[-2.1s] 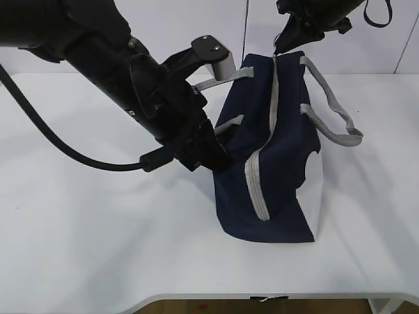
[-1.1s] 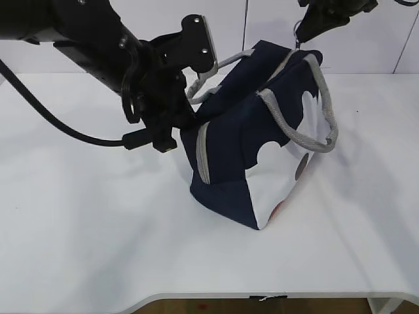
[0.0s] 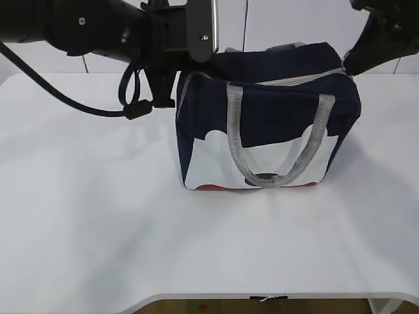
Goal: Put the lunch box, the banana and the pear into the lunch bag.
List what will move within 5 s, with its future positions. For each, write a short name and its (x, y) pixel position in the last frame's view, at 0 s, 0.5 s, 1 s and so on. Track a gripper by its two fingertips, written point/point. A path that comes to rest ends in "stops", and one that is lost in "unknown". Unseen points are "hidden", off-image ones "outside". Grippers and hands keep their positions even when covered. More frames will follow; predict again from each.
navy and white lunch bag: (263, 118) (261, 122) (261, 123) (260, 122) (259, 122) (258, 122) (254, 122) (249, 122) stops
robot's left gripper: (209, 63)/(209, 63) (200, 80)/(200, 81) (200, 80)/(200, 80) (200, 80)/(200, 80) (200, 80)/(200, 80) (199, 78)/(199, 79) (194, 74)/(193, 77) (191, 8)/(204, 45) (272, 2)/(285, 35) (321, 55)/(334, 84) (316, 84)/(320, 93)
robot's right gripper: (347, 67)/(347, 67) (373, 77)/(374, 77) (365, 83)/(366, 83) (368, 57)/(369, 57) (367, 61)/(367, 62) (365, 77)/(365, 77) (352, 81)/(353, 81) (349, 80)/(350, 80) (349, 79)/(349, 80) (345, 77)/(345, 78) (345, 77)/(345, 77)

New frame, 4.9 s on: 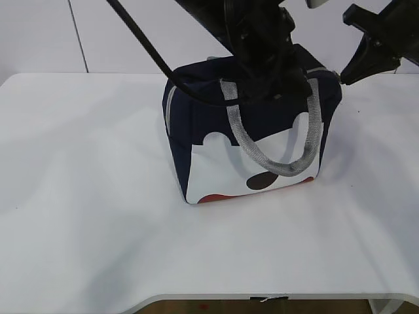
navy and white lunch bag: (249, 122) (241, 121) (230, 116) (225, 113) (223, 113) stops
robot's left gripper: (319, 81)/(326, 98) (292, 91)/(292, 91) (271, 75)/(271, 75) (266, 74)/(266, 74) (265, 73)/(265, 73) (265, 72)/(265, 72) (264, 71)/(264, 71) (263, 72)/(263, 72) (263, 72)/(263, 73) (249, 51)/(254, 85) outside/(179, 34)
robot's right gripper: (345, 77)/(345, 77) (345, 77)/(345, 77) (334, 89)/(335, 89) (322, 107)/(322, 107) (314, 118)/(315, 118) (312, 118)/(313, 118) (298, 106)/(308, 113) (317, 87)/(327, 87) (315, 76)/(318, 68) (318, 65)/(322, 56) (330, 43)/(335, 34)

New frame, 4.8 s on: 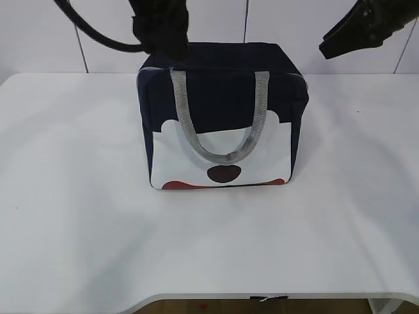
robot's left gripper: (198, 26)/(202, 62) outside outside outside outside outside outside stops
robot's right gripper: (324, 51)/(328, 41) (352, 17)/(358, 7) outside outside outside outside stops

